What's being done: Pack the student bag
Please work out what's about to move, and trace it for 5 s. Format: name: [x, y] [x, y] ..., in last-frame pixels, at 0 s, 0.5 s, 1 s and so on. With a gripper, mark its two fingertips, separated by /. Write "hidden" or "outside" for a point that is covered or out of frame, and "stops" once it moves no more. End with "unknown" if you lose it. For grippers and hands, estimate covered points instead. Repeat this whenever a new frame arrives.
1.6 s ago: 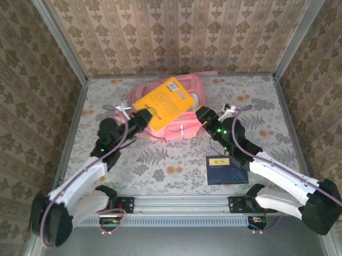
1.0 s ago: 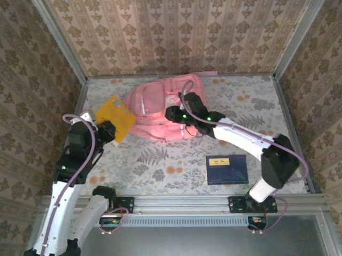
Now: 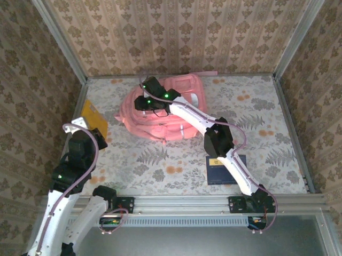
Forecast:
yellow book: [94, 125] [94, 124] [94, 123] [94, 123] [95, 122] [98, 123] [107, 127] [118, 127] [131, 120] [143, 118] [154, 116]
pink backpack: [165, 108] [165, 108] [165, 108] [165, 108] [165, 108] [165, 109] [166, 112] [170, 111] [174, 110] stops
robot's left gripper: [91, 131]/[94, 130] [91, 130]/[94, 129] [90, 130]/[93, 129] [90, 130]/[93, 129] [90, 130]/[93, 129] [94, 129]/[97, 128] [104, 131]/[107, 130] [112, 130]/[114, 129] [123, 120]/[124, 119] [128, 114]/[128, 113] [147, 120]/[148, 119]
robot's right gripper: [137, 106]/[142, 106] [140, 103]/[146, 103] [138, 94]/[144, 94] [140, 104]/[144, 104] [138, 106]/[141, 106] [138, 106]/[139, 106] [150, 106]/[150, 106] [165, 94]/[166, 94] [170, 92]/[170, 91] stops

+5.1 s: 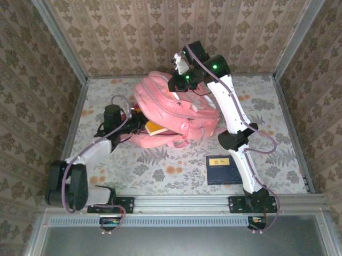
pink backpack: [174, 110] [173, 111] [172, 112] [170, 114] [169, 117] stops
navy blue notebook: [227, 170] [227, 170] [227, 170] [227, 170] [227, 170] [227, 170] [227, 170] [227, 170] [212, 173] [208, 174] [208, 174]
robot's left gripper: [152, 119]/[153, 117] [165, 114]/[169, 107] [140, 119]/[147, 109] [117, 124]/[127, 114] [118, 125]/[129, 117] [135, 127]/[148, 122] [153, 133]/[167, 133] [171, 144]/[184, 148] [172, 153]/[185, 156] [171, 161]/[184, 162] [168, 149]/[181, 150]
robot's right gripper: [168, 90]/[169, 90] [167, 92]/[167, 92] [169, 91]/[170, 90] [154, 103]/[155, 103] [151, 105]/[164, 99] [182, 110]/[197, 99] [224, 135]/[244, 138] [235, 148]/[249, 161] [216, 155]/[230, 165] [213, 162]/[228, 169] [214, 159]/[215, 159]

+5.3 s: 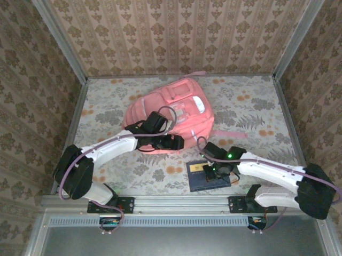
navy blue notebook: [208, 174] [192, 161] [189, 156] [189, 156] [189, 156] [189, 156] [184, 160] [184, 160] [187, 159] [195, 158] [195, 157]
robot's left gripper: [170, 146]/[182, 146] [172, 145]/[185, 145] [165, 144]/[178, 143] [170, 152]/[183, 154] [165, 155]/[178, 155] [163, 161]/[177, 160] [164, 161]/[177, 161] [164, 161]/[177, 161] [164, 159]/[177, 159] [160, 161]/[172, 156] [169, 169]/[178, 158]
robot's right gripper: [208, 177]/[209, 177] [193, 167]/[193, 167] [191, 157]/[192, 157] [207, 150]/[219, 151] [203, 155]/[214, 157] [198, 153]/[208, 156] [199, 158]/[202, 160] [198, 160]/[200, 161] [204, 159]/[204, 159] [211, 160]/[211, 160] [210, 157]/[210, 158]

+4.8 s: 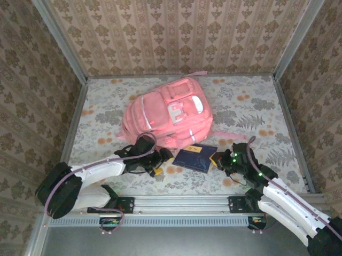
navy blue notebook: [195, 157] [195, 157] [199, 157] [189, 158] [191, 142] [191, 131] [189, 128] [188, 127] [186, 128] [169, 124] [131, 124]
robot's left gripper: [162, 170]/[172, 159] [177, 165]/[184, 155] [182, 156]/[182, 155] [173, 149]/[174, 148] [178, 133]/[179, 133] [179, 119]/[179, 119] [172, 116]/[172, 116] [169, 118]/[171, 117] [178, 125]/[180, 125] [173, 123]/[174, 123] [124, 118]/[126, 117]
robot's right gripper: [211, 158]/[211, 158] [209, 159]/[209, 159] [212, 161]/[214, 165] [211, 155]/[217, 160] [204, 145]/[214, 148] [195, 128]/[206, 130] [188, 119]/[189, 120] [188, 121]/[188, 121] [187, 120]/[187, 120] [186, 122]/[189, 123] [177, 114]/[185, 114]

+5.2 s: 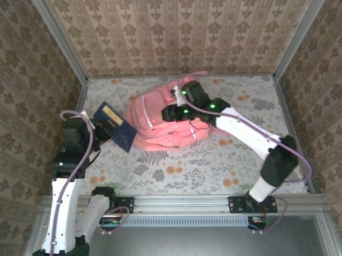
pink backpack: [168, 114] [168, 114] [168, 114] [167, 115] [167, 113] [171, 111] [172, 110] [173, 108] [174, 107] [176, 106] [176, 109]
navy blue notebook: [113, 127] [99, 135] [96, 135] [97, 135] [100, 131] [127, 117] hidden hidden hidden hidden hidden
robot's left gripper: [109, 125]/[111, 124] [90, 135]/[92, 134] [91, 134]/[93, 133] [92, 134]/[94, 133] [96, 130]/[98, 129] [121, 117]/[122, 116] [140, 110]/[140, 109] [175, 106]/[176, 102] [170, 112]/[173, 102] [151, 112]/[154, 102] [129, 123]/[139, 114]
robot's right gripper: [162, 116]/[170, 115] [143, 113]/[150, 112] [139, 116]/[144, 116] [141, 120]/[141, 120] [152, 95]/[152, 95] [165, 90]/[165, 90] [168, 83]/[168, 83] [167, 82]/[168, 82] [176, 82]/[176, 82] [181, 82]/[181, 82] [174, 91]/[175, 91]

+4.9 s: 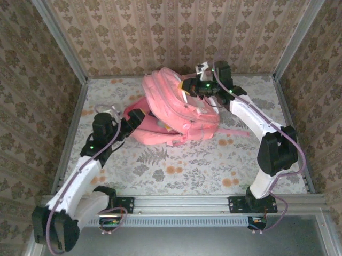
pink backpack: [177, 108] [172, 115] [171, 115] [171, 115] [171, 115] [170, 114] stops
robot's left gripper: [135, 122]/[144, 113] [135, 132]/[146, 128] [167, 147]/[181, 148] [176, 154]/[190, 154] [176, 153]/[184, 153] [174, 153]/[175, 153] [170, 152]/[171, 152] [172, 151]/[172, 151] [169, 150]/[170, 150] [160, 150]/[160, 150] [169, 150]/[180, 152]
robot's right gripper: [179, 87]/[179, 87] [153, 109]/[159, 111] [188, 99]/[194, 100] [210, 118]/[214, 120] [212, 120]/[214, 121] [206, 121]/[208, 122] [198, 140]/[204, 144] [186, 140]/[192, 149] [188, 138]/[188, 139] [192, 137]/[192, 138] [192, 137]/[192, 138]

